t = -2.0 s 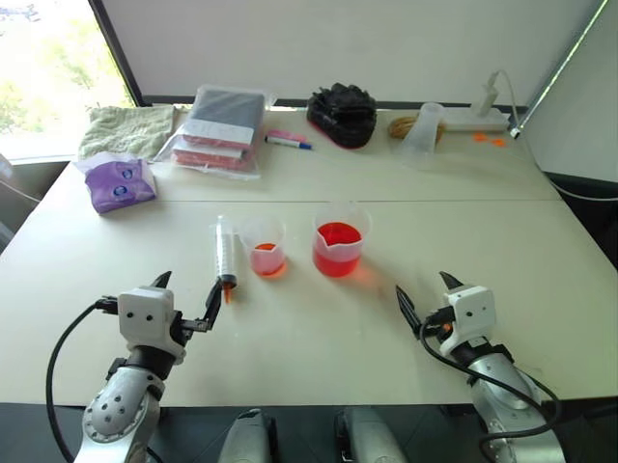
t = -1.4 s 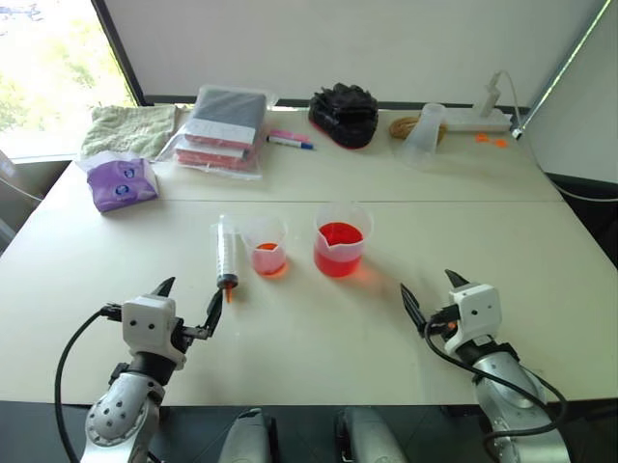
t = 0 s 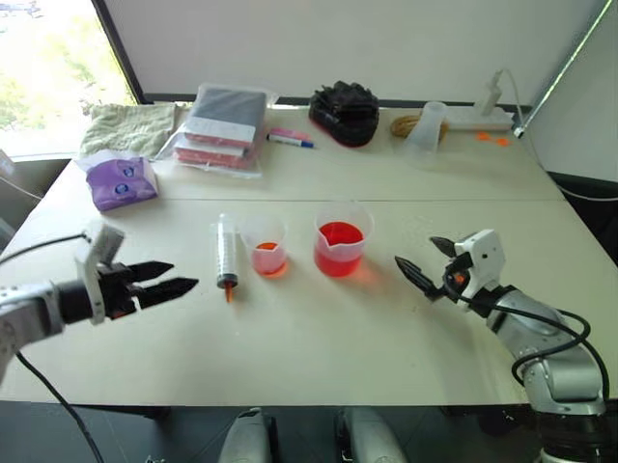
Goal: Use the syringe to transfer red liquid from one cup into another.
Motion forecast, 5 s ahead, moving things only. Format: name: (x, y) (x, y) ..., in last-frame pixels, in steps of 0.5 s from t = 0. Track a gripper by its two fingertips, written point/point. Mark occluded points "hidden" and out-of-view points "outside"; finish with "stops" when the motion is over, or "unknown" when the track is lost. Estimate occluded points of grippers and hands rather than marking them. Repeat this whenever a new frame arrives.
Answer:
clear syringe with orange tip: (226, 256) (226, 256) (226, 256) (228, 254) (223, 255) (230, 254) (225, 255) (223, 250) (221, 226) (218, 202) (259, 73)
left gripper: (174, 265)/(199, 281) (181, 236)/(191, 239) (193, 229)/(200, 230) (210, 217)/(219, 216) (214, 221)/(230, 219) (214, 230)/(238, 228) (213, 236)/(240, 233) (215, 234)/(241, 232) (218, 211)/(237, 211) (221, 187)/(232, 189) (266, 52)/(279, 59)
right gripper: (395, 257)/(430, 238) (409, 238)/(443, 221) (424, 258)/(425, 221) (409, 254)/(401, 213) (403, 254)/(394, 211) (401, 257)/(392, 213) (397, 251)/(391, 207) (393, 248)/(390, 206) (389, 242)/(388, 200) (385, 235)/(387, 193) (380, 222)/(389, 180)

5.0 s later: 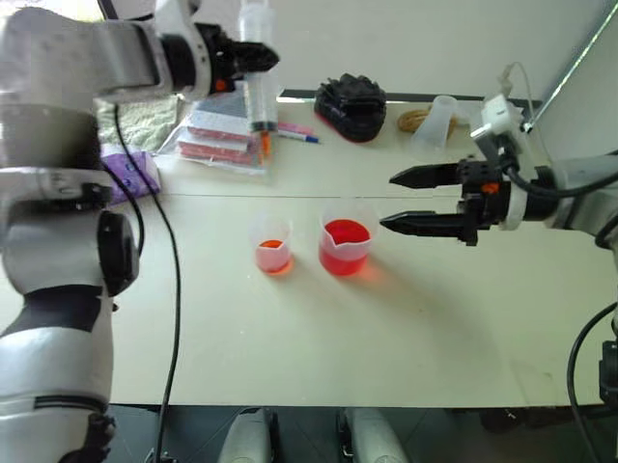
clear syringe with orange tip: (259, 73) (349, 104) (361, 161) (362, 182) (360, 190) (356, 187) (350, 186) (349, 184) (347, 179) (347, 174) (351, 174)
left gripper: (266, 52)/(279, 59) (357, 92)/(369, 106) (364, 150)/(378, 168) (363, 172)/(378, 193) (360, 180)/(375, 203) (357, 178)/(371, 197) (350, 177)/(364, 196) (349, 176)/(364, 194) (346, 172)/(362, 190) (345, 172)/(360, 189) (348, 176)/(364, 194)
right gripper: (380, 222)/(389, 180) (389, 203)/(412, 164) (391, 196)/(419, 159) (379, 159)/(412, 136) (364, 149)/(401, 133) (363, 149)/(403, 137) (354, 144)/(372, 140) (352, 141)/(364, 139) (352, 133)/(362, 130) (352, 123)/(362, 120) (356, 124)/(376, 120)

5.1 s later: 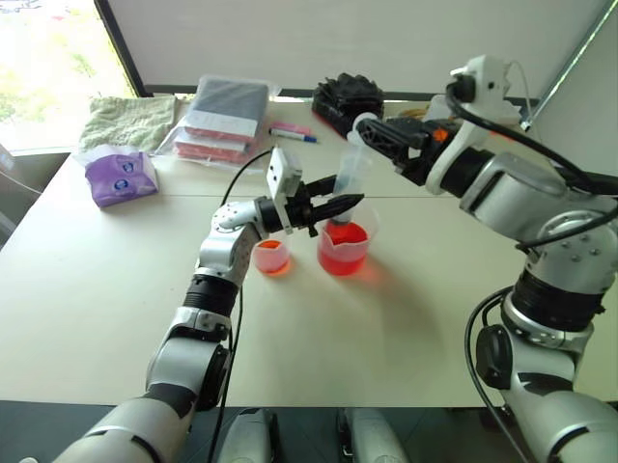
clear syringe with orange tip: (352, 175) (363, 180) (364, 180) (350, 135) (283, 108) (268, 154) (268, 161) (266, 161) (263, 164) (260, 166) (264, 169)
left gripper: (349, 176)/(365, 196) (357, 183)/(372, 205) (359, 183)/(374, 204) (349, 133)/(367, 152) (284, 107)/(305, 121) (266, 155)/(287, 168) (265, 161)/(286, 175) (265, 162)/(285, 175) (262, 163)/(282, 177) stops
right gripper: (356, 124)/(380, 121) (374, 146)/(400, 135) (388, 136)/(408, 124) (401, 137)/(417, 131) (383, 147)/(398, 140) (356, 140)/(371, 132) (296, 99)/(309, 92) (258, 104)/(270, 98) (255, 107)/(267, 101) (253, 110)/(264, 105) (255, 115)/(267, 109)

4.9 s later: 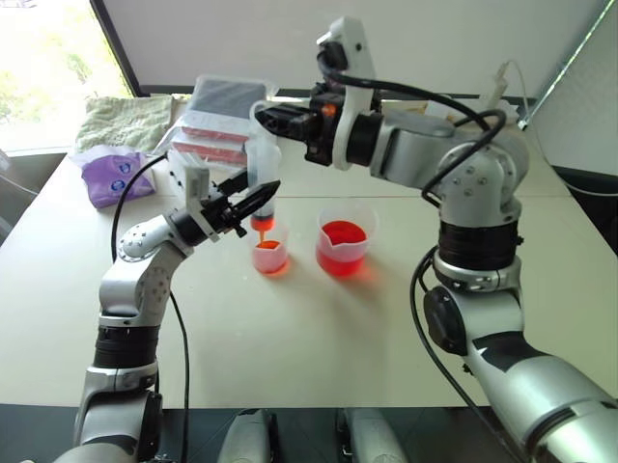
clear syringe with orange tip: (263, 169) (269, 172) (273, 181) (273, 181) (272, 180) (270, 177) (270, 167) (221, 100) (187, 167) (194, 222) (203, 258)
left gripper: (260, 166)/(281, 180) (267, 164)/(287, 179) (270, 168)/(291, 183) (270, 168)/(292, 184) (269, 167)/(289, 183) (267, 165)/(288, 179) (267, 157)/(289, 171) (223, 88)/(237, 87) (186, 148)/(198, 149) (195, 204)/(206, 204) (206, 242)/(215, 241)
right gripper: (254, 114)/(266, 108) (260, 121)/(271, 115) (267, 137)/(278, 131) (267, 138)/(279, 132) (255, 145)/(277, 134) (254, 152)/(283, 138) (322, 146)/(342, 138) (326, 153)/(342, 149) (325, 159)/(340, 154) (323, 160)/(338, 156) (322, 163)/(336, 158)

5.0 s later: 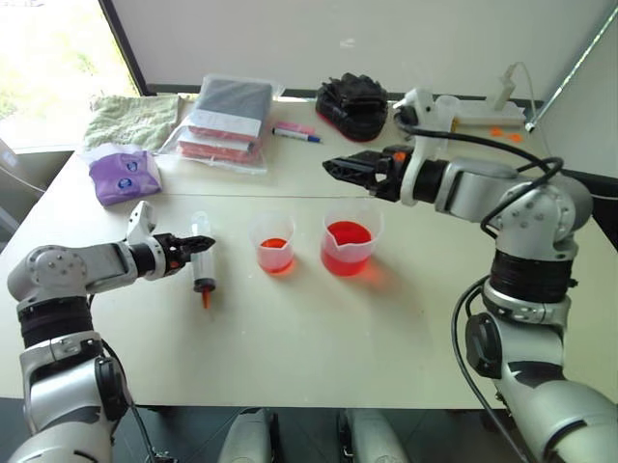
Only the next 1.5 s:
left gripper: (206, 242)/(215, 241) (195, 251)/(216, 232) (184, 190)/(200, 190) (183, 227)/(201, 259)
right gripper: (322, 163)/(336, 158) (323, 162)/(338, 157) (351, 184)/(371, 168) (407, 262)/(407, 229)

